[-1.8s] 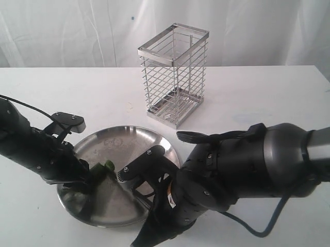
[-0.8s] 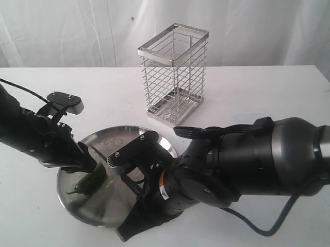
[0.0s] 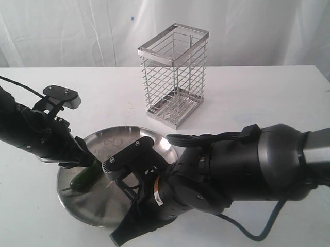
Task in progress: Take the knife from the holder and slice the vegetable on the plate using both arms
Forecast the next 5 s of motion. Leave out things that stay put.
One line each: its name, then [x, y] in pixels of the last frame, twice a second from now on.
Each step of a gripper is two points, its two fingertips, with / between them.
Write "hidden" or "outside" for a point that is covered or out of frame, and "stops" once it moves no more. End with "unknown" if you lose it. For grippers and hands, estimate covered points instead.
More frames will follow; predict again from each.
black knife: [119, 187] [114, 191] [115, 189] [116, 189] [117, 189] [111, 193] [114, 190] [115, 192] [114, 192] [115, 189] [117, 186]
robot's right gripper: [140, 216]/[148, 209] [134, 221]/[143, 213] [133, 218]/[142, 211] [134, 217]/[143, 209] [136, 218]/[144, 210] [132, 221]/[140, 213] [133, 217]/[142, 209] [135, 224]/[144, 215] [133, 222]/[142, 214] [127, 217]/[136, 209] [134, 213]/[142, 206]

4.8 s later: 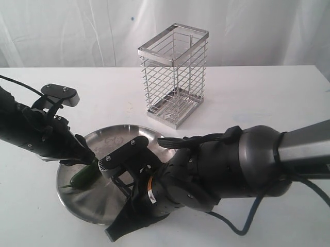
robot's left gripper: [79, 155]/[98, 159] [79, 155]/[98, 159] [79, 155]/[98, 159] [79, 155]/[98, 159] [79, 155]/[98, 160] [79, 155]/[98, 160] [79, 155]/[98, 159] [79, 155]/[98, 159] [79, 155]/[98, 159] [79, 155]/[98, 159] [85, 144]/[88, 144]

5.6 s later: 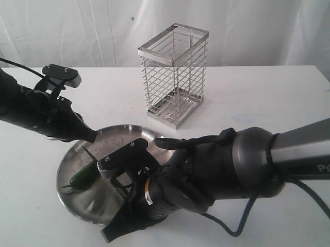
black knife: [115, 185] [115, 185] [117, 187] [123, 181] [125, 174] [125, 172] [125, 172] [126, 172] [129, 168] [134, 163] [138, 160]
cucumber slice: hidden hidden [97, 164] [103, 157] [105, 150] hidden hidden [112, 161] [116, 158] [120, 157] [120, 157]
robot's left gripper: [92, 135]/[94, 135] [94, 141]/[96, 142] [94, 150]/[95, 150] [96, 137]/[97, 137] [94, 138]/[100, 140] [96, 143]/[105, 144] [105, 135]/[114, 137] [105, 89]/[114, 91] [75, 101]/[87, 102] [27, 137]/[38, 139] outside
robot's right gripper: [131, 216]/[140, 209] [131, 216]/[140, 209] [132, 217]/[141, 210] [143, 208]/[152, 201] [140, 200]/[149, 194] [140, 200]/[148, 193] [139, 200]/[148, 193] [142, 193]/[151, 187] [136, 178]/[145, 173] [127, 182]/[144, 174] [101, 124]/[115, 119]

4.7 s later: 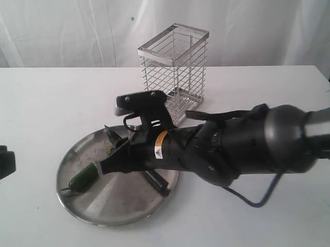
robot's left gripper: [7, 156]/[16, 161] outside outside outside outside outside outside outside outside outside outside
robot's right gripper: [113, 157]/[133, 149] [122, 116]/[123, 115] [175, 81]/[175, 81] [180, 78]/[180, 78] [286, 164]/[286, 164] [325, 190]/[325, 190] [324, 194]/[324, 194] [324, 194]/[324, 194] outside stops

